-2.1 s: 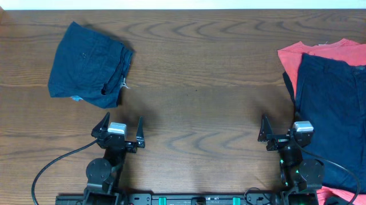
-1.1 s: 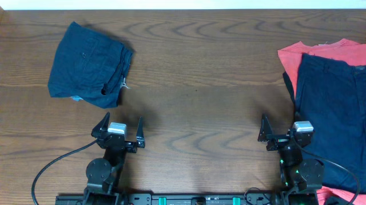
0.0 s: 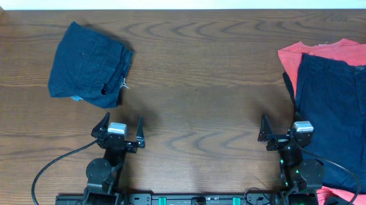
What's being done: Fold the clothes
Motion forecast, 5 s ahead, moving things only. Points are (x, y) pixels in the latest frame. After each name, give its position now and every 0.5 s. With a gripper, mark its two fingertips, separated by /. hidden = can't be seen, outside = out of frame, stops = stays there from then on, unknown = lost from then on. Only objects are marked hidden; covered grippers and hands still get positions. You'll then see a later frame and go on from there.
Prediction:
robot's left gripper: (111, 115)/(141, 120) (121, 114)/(150, 124) (130, 115)/(158, 129) (119, 102)/(149, 107) (131, 94)/(158, 95) stops
robot's right gripper: (264, 115)/(295, 113) (263, 115)/(294, 113) (250, 122)/(276, 114) (248, 115)/(274, 113) (262, 74)/(291, 77) (305, 73)/(322, 84) (302, 82)/(308, 86) (308, 84)/(308, 84) (312, 90)/(313, 90) (308, 84)/(317, 92) (312, 85)/(312, 85)

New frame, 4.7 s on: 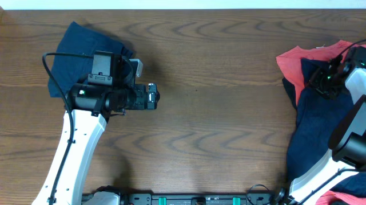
navy blue shorts: (333, 126) (334, 126) (333, 126) (333, 126) (333, 126) (318, 121) (279, 108) (252, 103) (243, 109) stops
robot's left gripper: (132, 96)/(159, 97) (132, 96)/(159, 97) (132, 96)/(159, 97) (132, 96)/(159, 97) (132, 96)/(159, 97) (132, 95)/(159, 96) (106, 84)/(136, 84) (77, 90)/(114, 87) (131, 81)/(158, 85) (157, 76)/(176, 81) (167, 81)/(175, 82)
robot's right gripper: (308, 84)/(315, 89) (316, 84)/(316, 84) (322, 76)/(335, 86) (303, 78)/(316, 86) (305, 82)/(316, 88) (315, 84)/(315, 84) (306, 36)/(306, 36) (174, 79)/(198, 67) (244, 54)/(272, 57) (258, 67)/(287, 72) (259, 68)/(288, 73)

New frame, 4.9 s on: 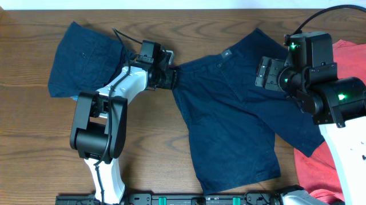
navy blue shorts: (241, 110) (241, 110) (241, 110) (241, 110) (241, 110) (224, 108) (192, 105) stops
robot's left gripper: (165, 80)/(177, 83) (146, 80)/(146, 80) (120, 71)/(139, 67) (160, 72)/(177, 74) (170, 77)/(175, 78) (149, 80)/(150, 80) (115, 89)/(127, 86) (119, 92)/(130, 89) (110, 83)/(129, 80) stops
robot's right gripper: (258, 68)/(287, 73) (264, 70)/(294, 77) (266, 70)/(295, 78) (265, 72)/(294, 80) (265, 72)/(294, 80) (265, 72)/(295, 80) (265, 74)/(293, 81) (278, 84)/(288, 88) (291, 72)/(291, 72) (288, 79)/(288, 79) (307, 76)/(315, 82)

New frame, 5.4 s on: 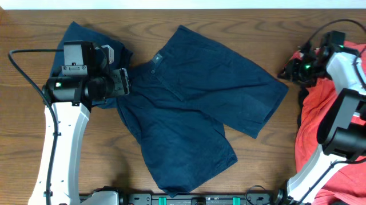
navy blue shorts: (192, 105) (192, 105) (216, 88) (225, 83) (225, 83) (221, 88) (213, 95) (202, 99) (206, 95) (209, 91) (209, 90)
robot's left gripper: (112, 84)/(131, 81) (112, 84)/(131, 81) (112, 82)/(132, 79) (113, 84)/(134, 82) (129, 95)/(148, 93) (145, 103)/(145, 103) (129, 123)/(130, 123) (118, 113)/(119, 113) (118, 114)/(119, 113) (114, 117)/(126, 114) (122, 126)/(134, 123)
robot's right gripper: (279, 76)/(291, 81) (272, 81)/(277, 83) (288, 32)/(291, 33) (280, 35)/(302, 45) (273, 56)/(299, 66) (269, 73)/(294, 84) (267, 102)/(289, 114) (255, 117)/(273, 124) (261, 116)/(261, 116) (275, 90)/(289, 96) (271, 100)/(287, 109)

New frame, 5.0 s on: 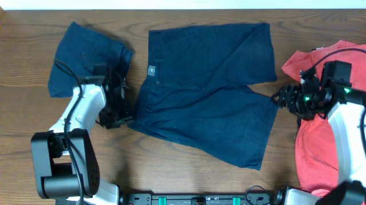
navy blue shorts: (209, 90) (209, 90) (209, 90) (209, 90) (211, 90) (212, 91) (212, 91) (208, 93) (204, 96) (201, 104) (208, 100)
robot's left gripper: (122, 126)/(134, 123) (132, 124)/(133, 123) (132, 124)/(133, 124) (132, 124)/(133, 124) (135, 128)/(136, 127) (137, 129)/(138, 129) (138, 130)/(138, 129) (137, 136)/(138, 136) (132, 137)/(132, 137) (124, 147)/(124, 147) (123, 127)/(124, 126)
robot's right gripper: (271, 100)/(287, 109) (254, 136)/(269, 146) (253, 160)/(264, 170) (259, 163)/(259, 163) (265, 148)/(277, 158) (253, 161)/(266, 170) (262, 156)/(267, 160) (267, 159)/(267, 159) (279, 133)/(279, 133) (301, 109)/(301, 109) (288, 69)/(288, 69)

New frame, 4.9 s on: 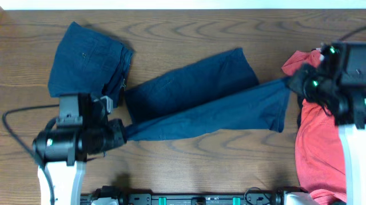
navy blue shorts: (208, 100) (204, 100) (197, 101) (197, 101) (199, 99) (202, 93) (203, 89) (202, 90) (201, 91) (200, 100) (200, 109)
robot's left gripper: (123, 133)/(124, 132) (122, 111)/(123, 111) (115, 110)/(131, 105) (113, 111)/(131, 106) (115, 110)/(129, 106) (122, 108)/(123, 108) (122, 98)/(129, 96) (130, 107)/(145, 105) (132, 114)/(149, 113) (142, 124)/(143, 124) (128, 123)/(138, 122)
robot's right gripper: (292, 75)/(292, 75) (269, 37)/(269, 37) (245, 54)/(254, 58) (242, 64)/(255, 66) (234, 63)/(240, 63) (238, 52)/(238, 52) (242, 37)/(256, 40) (251, 72)/(270, 76) (254, 92)/(260, 93) (257, 115)/(257, 115) (270, 117)/(287, 124)

